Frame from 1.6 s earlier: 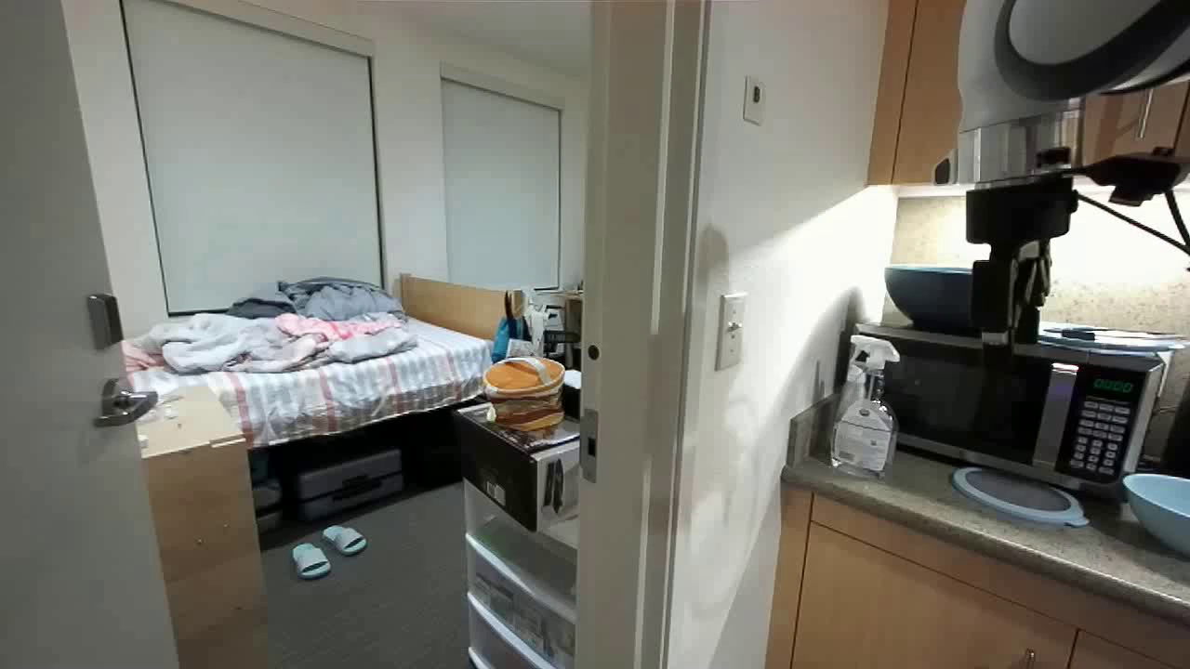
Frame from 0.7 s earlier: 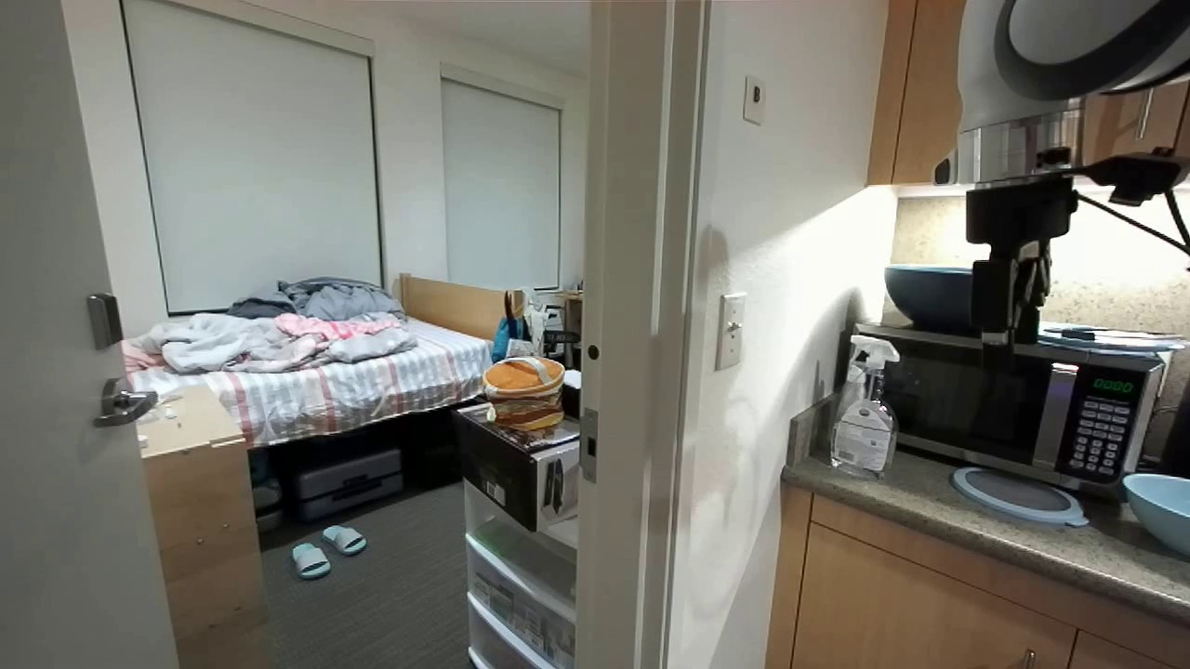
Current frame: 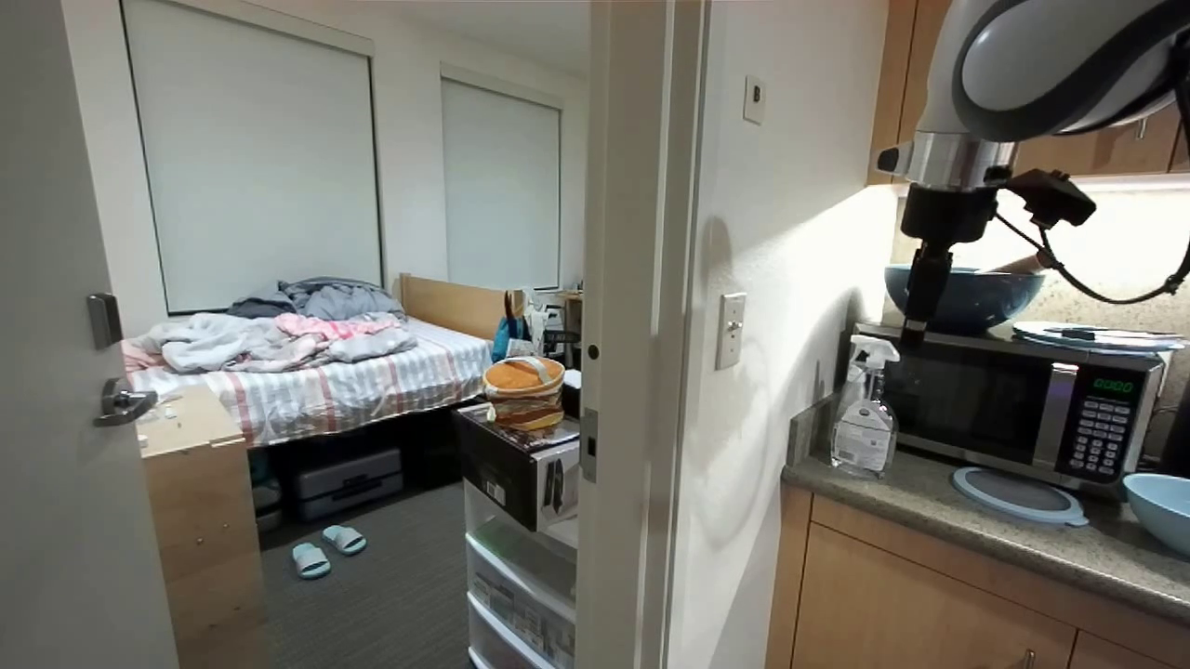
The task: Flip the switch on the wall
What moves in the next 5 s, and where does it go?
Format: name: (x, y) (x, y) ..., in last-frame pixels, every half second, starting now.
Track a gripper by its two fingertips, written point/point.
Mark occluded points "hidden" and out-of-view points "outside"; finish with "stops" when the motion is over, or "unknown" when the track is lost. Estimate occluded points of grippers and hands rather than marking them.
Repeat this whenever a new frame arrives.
gripper: (918, 319)/(910, 347) (888, 302)/(881, 332) (806, 256)/(806, 289) (795, 278)/(797, 310) (783, 310)/(785, 340) (779, 306)/(776, 338) (765, 308)/(758, 340) (757, 324)/(748, 353) (746, 329)/(738, 358) (745, 329)/(738, 358) (747, 324)/(729, 350)

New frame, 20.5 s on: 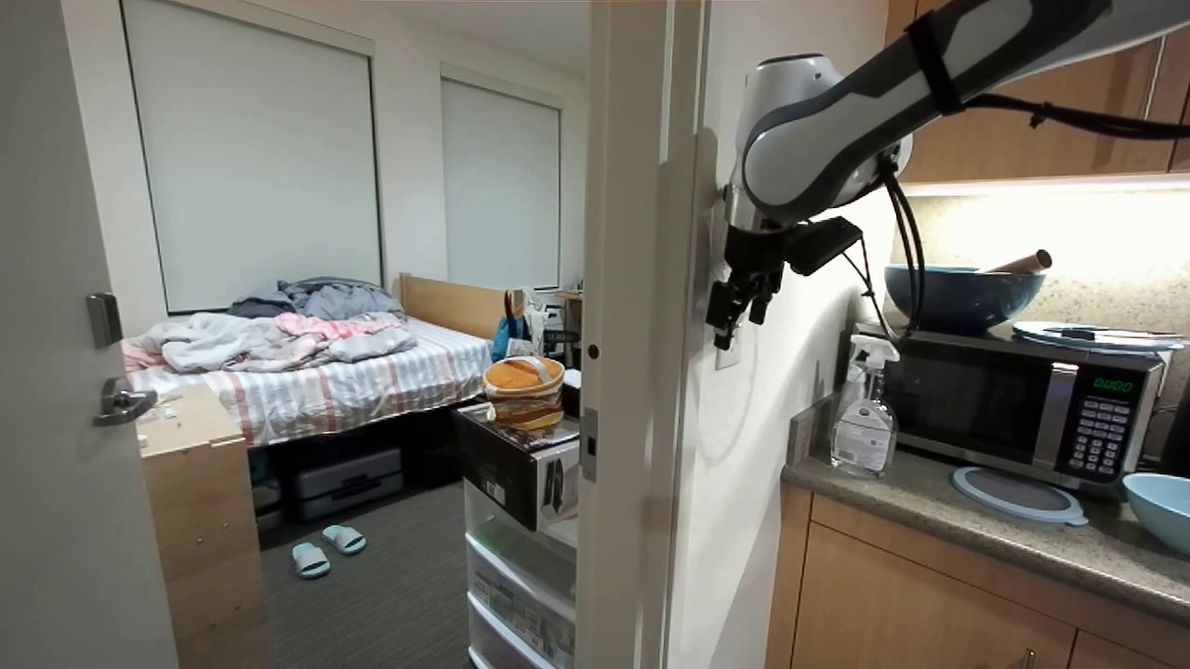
gripper: (756, 324)/(723, 347) (751, 324)/(714, 345) (748, 322)/(713, 342) (753, 324)/(722, 346) (759, 334)/(729, 356) (760, 331)/(730, 353) (749, 328)/(725, 343) (747, 334)/(730, 344) (749, 334)/(737, 341) (744, 338)/(740, 340) (745, 349)/(741, 351)

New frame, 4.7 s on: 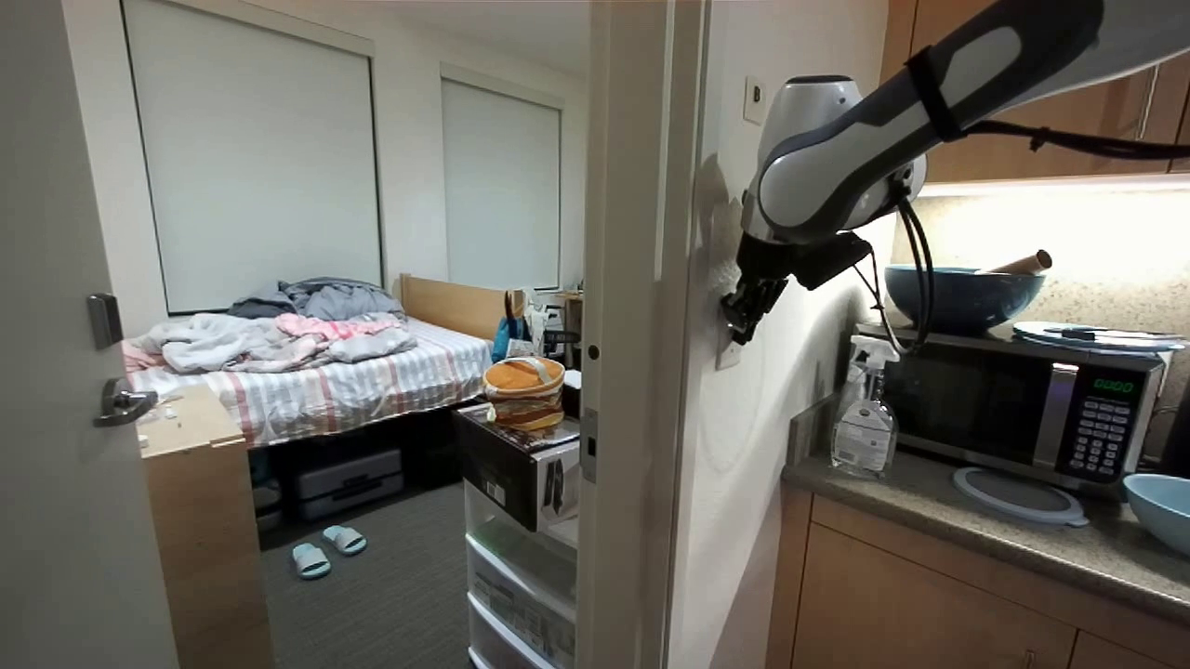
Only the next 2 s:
gripper: (744, 339)/(740, 341) (746, 354)/(744, 355) (755, 372)/(745, 378) stops

